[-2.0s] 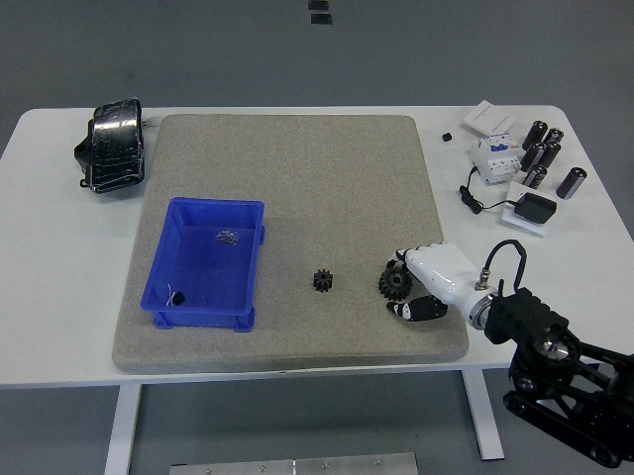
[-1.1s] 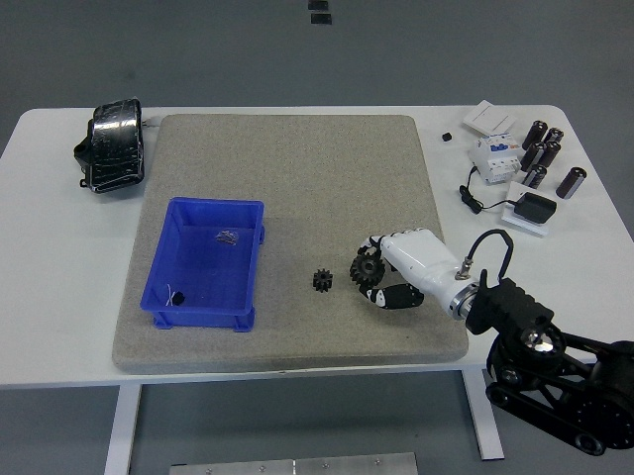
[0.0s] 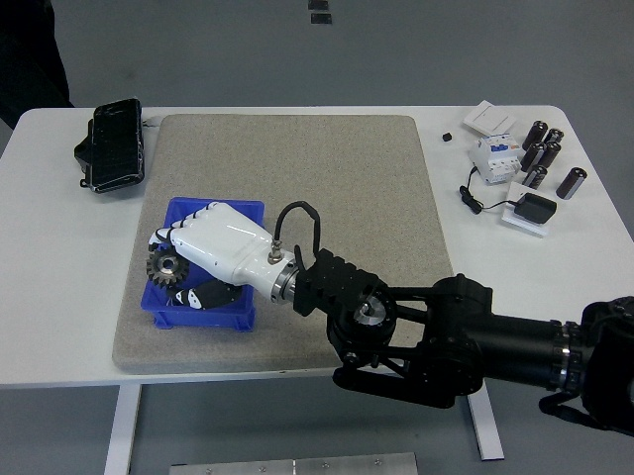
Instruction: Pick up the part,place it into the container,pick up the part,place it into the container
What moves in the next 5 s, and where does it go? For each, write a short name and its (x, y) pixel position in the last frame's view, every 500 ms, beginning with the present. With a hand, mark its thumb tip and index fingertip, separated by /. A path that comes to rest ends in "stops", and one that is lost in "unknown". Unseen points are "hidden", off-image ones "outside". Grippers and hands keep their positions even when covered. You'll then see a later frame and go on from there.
large black gear: (167, 267) (189, 271) (198, 273) (235, 280) (244, 276) stops
blue plastic bin: (204, 263) (204, 263) (204, 263) (207, 262) (215, 259) stops
white five-fingered robot hand: (168, 293)/(152, 248) (191, 293)/(178, 251) (201, 293)/(189, 251) (213, 300)/(200, 250) (251, 248)/(255, 185) (340, 283)/(340, 233) (323, 308)/(318, 263) (316, 304)/(316, 268) (322, 292)/(316, 268) (320, 289)/(313, 264) (316, 285)/(312, 254)
human hand on the right: outside (185, 61)/(193, 65) (240, 172)/(251, 181) (257, 199)/(277, 210) (262, 217)/(271, 213) (244, 163)/(266, 176) (113, 65)/(125, 66) outside outside outside outside

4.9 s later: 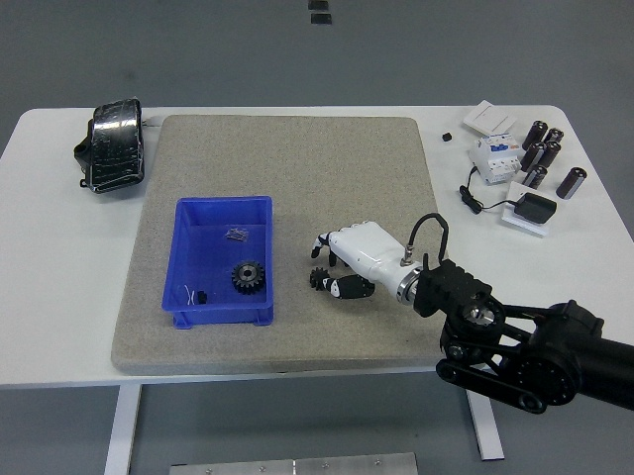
small black gear: (319, 278) (319, 278) (319, 278) (319, 277) (319, 276) (316, 262) (260, 227) (200, 238) (194, 268) (192, 274) (192, 274)
white five-fingered robot hand: (318, 284)/(313, 255) (306, 291)/(306, 251) (308, 301)/(310, 258) (316, 293)/(310, 264) (317, 288)/(307, 266) (313, 274)/(304, 249) (257, 240)/(246, 212) (197, 252)/(185, 224) (212, 270)/(203, 238) (234, 205)/(237, 164) (311, 164)/(319, 127)

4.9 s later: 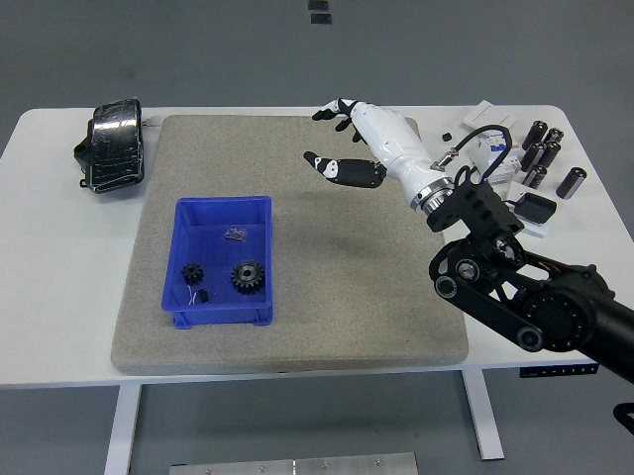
white five-fingered robot hand: (305, 155)/(313, 118) (335, 201)/(342, 166) (357, 236)/(363, 202) (360, 250)/(365, 219) (369, 233)/(376, 199) (378, 219)/(386, 183) (389, 206)/(399, 169) (394, 203)/(404, 165) (388, 206)/(396, 167) (379, 210)/(386, 169) (385, 212)/(394, 170)

